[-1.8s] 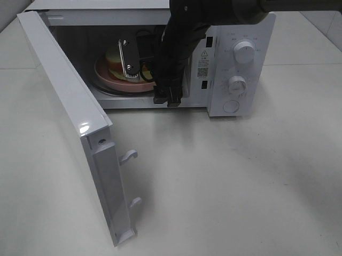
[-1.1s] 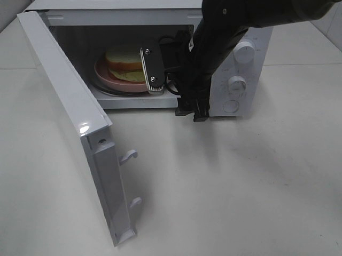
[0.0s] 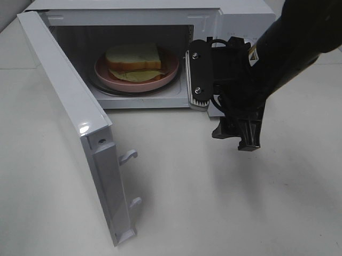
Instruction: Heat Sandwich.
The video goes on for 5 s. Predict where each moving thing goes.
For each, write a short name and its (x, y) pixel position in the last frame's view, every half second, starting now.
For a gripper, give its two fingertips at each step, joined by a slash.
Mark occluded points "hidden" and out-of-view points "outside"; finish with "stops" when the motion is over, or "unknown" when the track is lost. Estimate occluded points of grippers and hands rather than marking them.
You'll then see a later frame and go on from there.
right gripper: (212, 135)/(218, 101) (235, 150)/(243, 111) (259, 167)/(270, 122) (289, 175)/(306, 120) outside outside outside outside outside outside outside

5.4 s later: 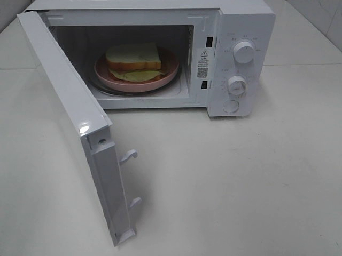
white microwave door: (74, 121) (74, 121) (74, 121) (74, 121) (74, 121) (74, 121) (97, 106) (120, 80) (125, 70) stops
left gripper: outside outside outside outside outside outside (57, 83)/(60, 86) (103, 77)/(106, 80) (141, 64)/(144, 67) (165, 53)/(169, 56) (183, 48)/(187, 50)

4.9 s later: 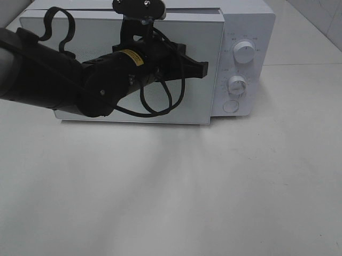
left gripper: (181, 48)/(184, 50) (195, 47)/(199, 49) (203, 46)/(207, 48) (202, 45)/(206, 47) (198, 43)/(202, 46) (197, 60)/(201, 62) (185, 93)/(189, 96) (164, 128)/(167, 131) (110, 131)/(109, 136) outside outside

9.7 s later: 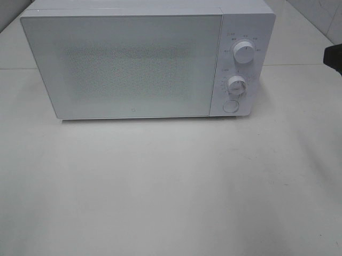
right gripper: (324, 58)/(327, 51) (294, 47)/(310, 42) (273, 63)/(299, 62) (248, 86)/(281, 89) (239, 97)/(275, 100) (238, 103)/(275, 104) (227, 102)/(262, 102) (222, 94)/(253, 94) (222, 82)/(252, 83) (218, 85)/(249, 85) (219, 84)/(249, 85)

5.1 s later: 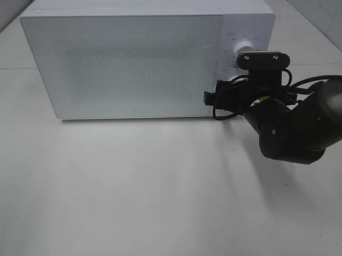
right gripper: (220, 84)/(248, 85) (227, 85)/(244, 85) (228, 84)/(244, 86) (229, 82)/(243, 88) (230, 80)/(243, 90) (233, 77)/(240, 93) (236, 76)/(237, 94) (237, 76)/(236, 94) (239, 76)/(235, 94) (240, 75)/(233, 94) (242, 71)/(230, 100)

